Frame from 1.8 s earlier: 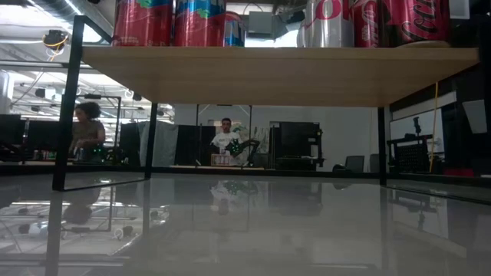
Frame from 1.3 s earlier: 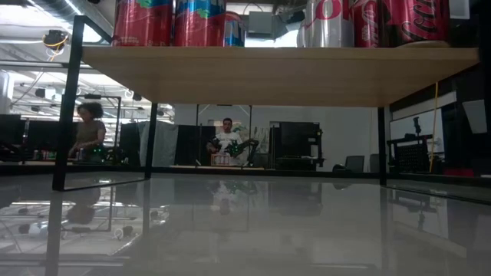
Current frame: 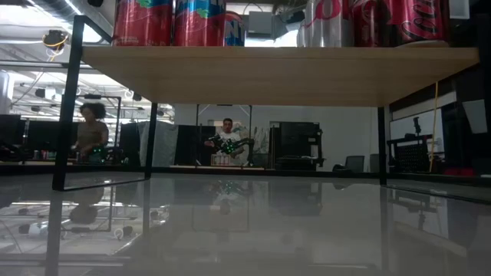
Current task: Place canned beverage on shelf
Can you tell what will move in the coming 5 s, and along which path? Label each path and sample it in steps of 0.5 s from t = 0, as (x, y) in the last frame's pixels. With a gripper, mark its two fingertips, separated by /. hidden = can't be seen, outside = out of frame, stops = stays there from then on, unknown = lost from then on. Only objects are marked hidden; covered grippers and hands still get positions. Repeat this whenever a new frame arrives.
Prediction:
red and blue Fanta can: hidden (267, 6) (267, 20) (269, 33) (274, 40) stops
black robot gripper: outside outside outside (257, 27)/(284, 30) (263, 41)/(288, 41) (262, 41)/(288, 41) (262, 40)/(289, 41) (262, 39)/(290, 41) (262, 38)/(291, 40) outside outside

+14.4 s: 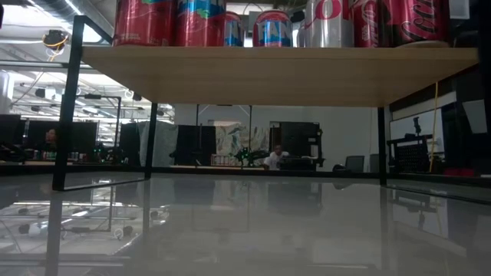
red and blue Fanta can: hidden hidden hidden hidden hidden hidden hidden hidden (273, 2) (272, 11) (269, 17)

